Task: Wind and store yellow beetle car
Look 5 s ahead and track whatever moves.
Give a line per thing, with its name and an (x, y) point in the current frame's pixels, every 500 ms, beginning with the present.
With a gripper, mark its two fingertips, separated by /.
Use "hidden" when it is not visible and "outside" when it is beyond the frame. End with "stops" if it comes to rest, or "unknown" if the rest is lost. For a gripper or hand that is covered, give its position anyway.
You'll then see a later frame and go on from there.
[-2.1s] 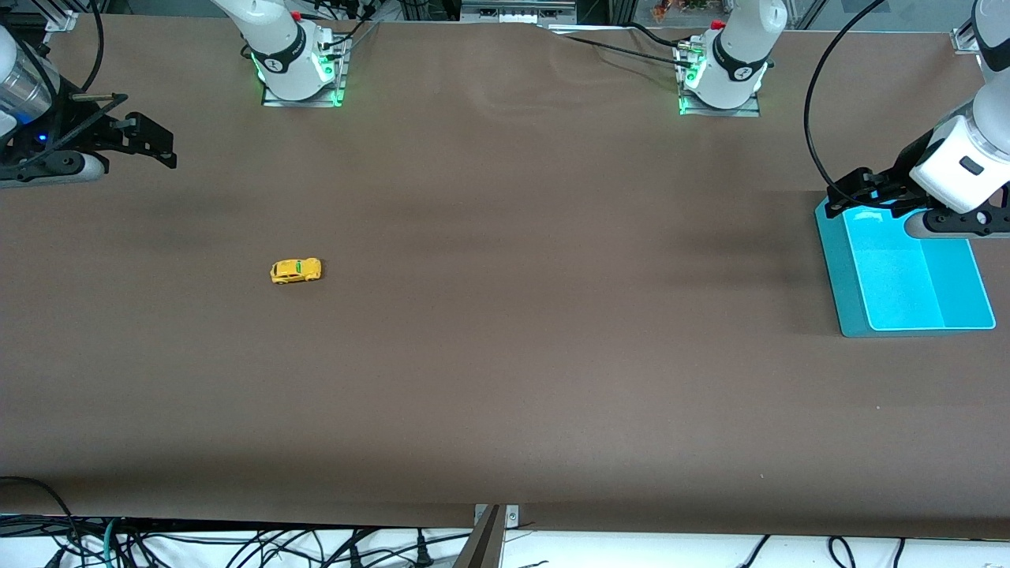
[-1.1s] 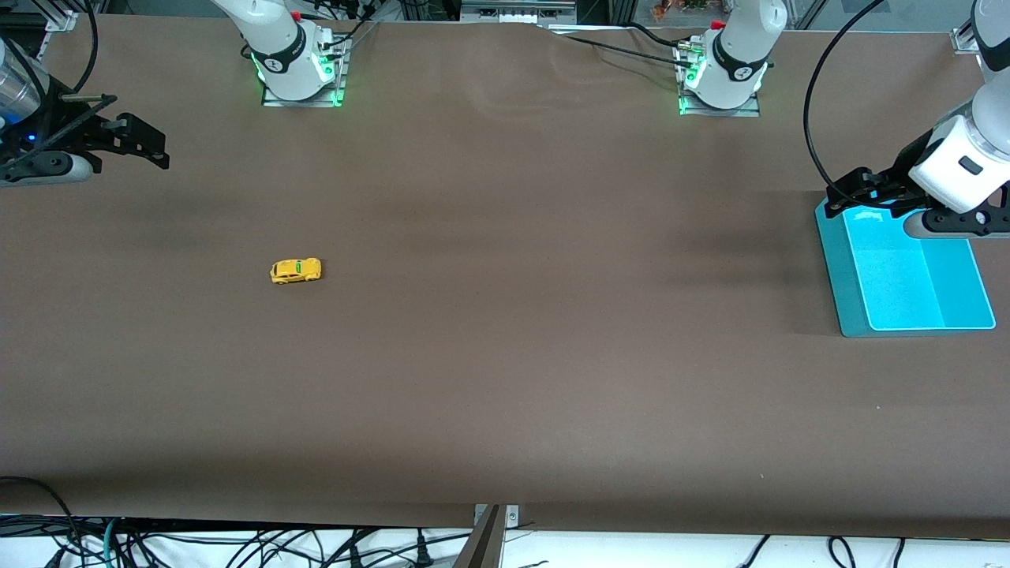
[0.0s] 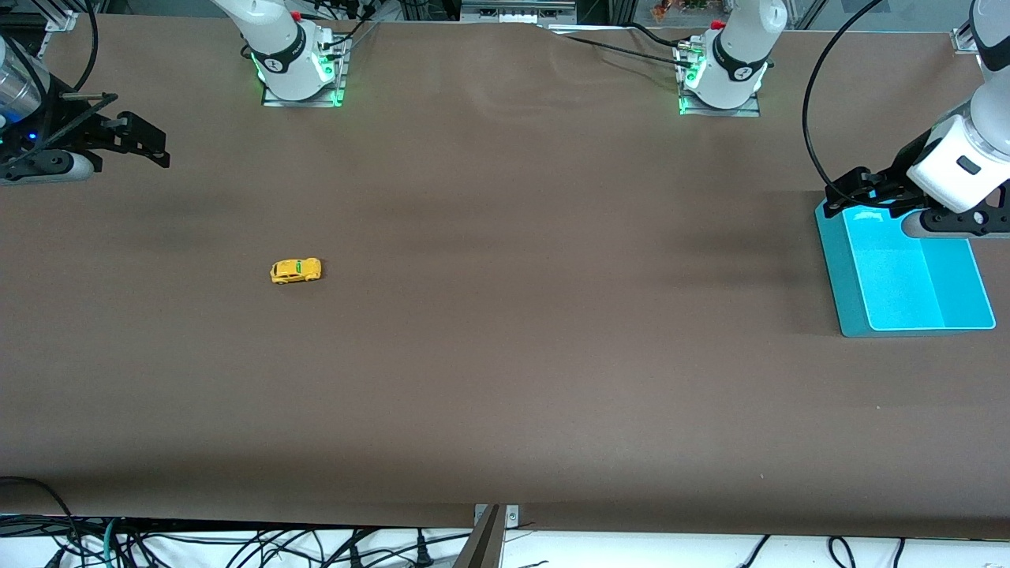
robot's right gripper: (103, 166)/(164, 161) (104, 166)/(165, 161) (113, 169)/(173, 164) (141, 192)/(197, 182) (183, 219)/(232, 201) (226, 250)/(260, 218) (276, 284)/(291, 246) (285, 290)/(293, 252) (287, 281)/(291, 264) (314, 278)/(317, 261) (308, 280)/(311, 263)

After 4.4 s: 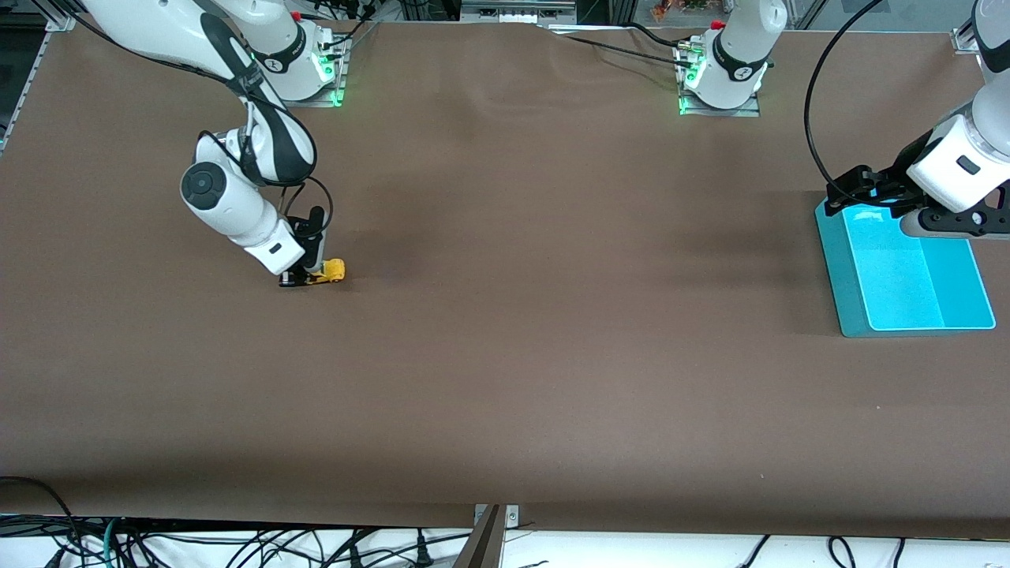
yellow beetle toy car: (320, 271) (292, 274) (263, 277) (233, 279) (215, 274) (265, 271) (433, 269) (660, 265) (792, 259) stops
robot's right gripper: (311, 278)/(314, 262) (311, 279)/(314, 263) (279, 283)/(282, 267) (219, 285)/(224, 269) (205, 281)/(210, 265) (225, 288)/(231, 252) (183, 295)/(195, 249) (121, 256)/(160, 212) (113, 224)/(168, 200) (108, 205)/(164, 191) (118, 197)/(175, 189)

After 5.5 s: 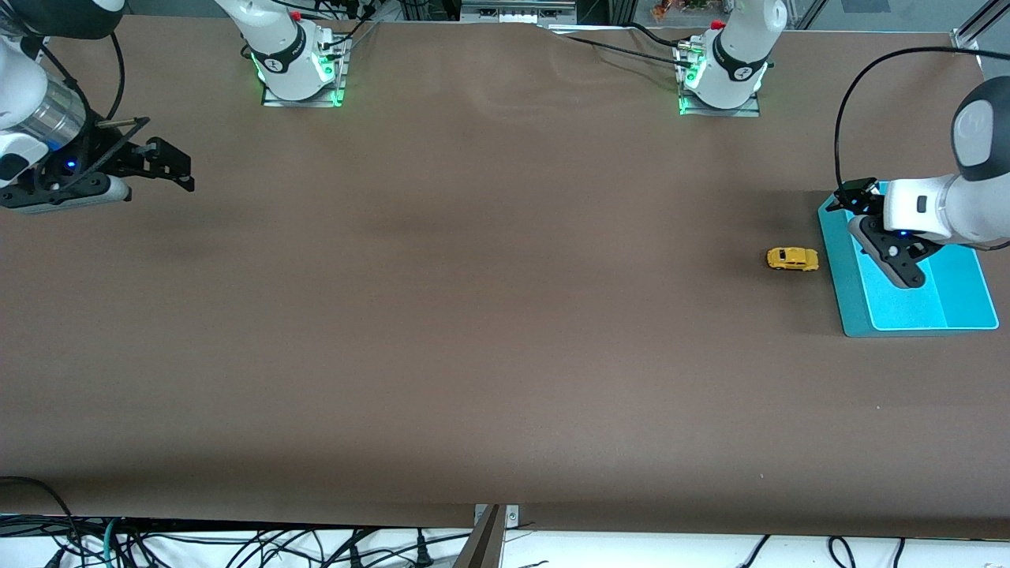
yellow beetle toy car: (792, 259) (792, 259) (792, 259) (792, 259) (792, 260) (802, 259) (876, 237) (881, 242) (873, 243) stops
robot's left gripper: (833, 207)/(865, 246) (811, 221)/(828, 262) (792, 229)/(800, 268) (794, 242)/(798, 279) (796, 246)/(799, 274) (796, 254)/(797, 273) (884, 226)/(885, 249) (895, 230)/(895, 250) (893, 227)/(892, 264) (938, 211)/(943, 259) (849, 219)/(873, 262)

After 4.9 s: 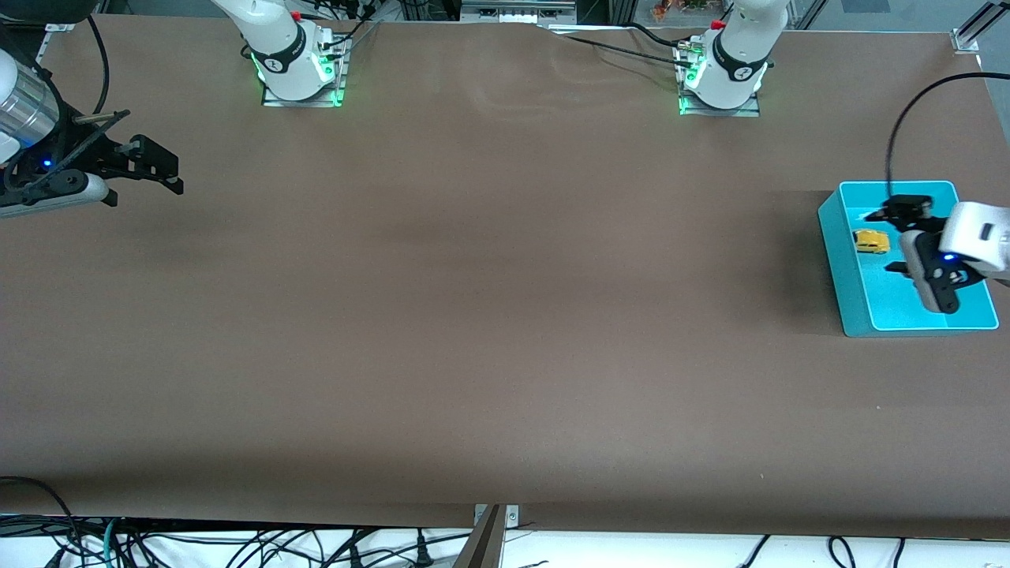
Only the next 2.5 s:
robot's left gripper: (871, 218)/(889, 263) (808, 216)/(849, 247) (811, 208)/(873, 218) (829, 203)/(890, 208) stops

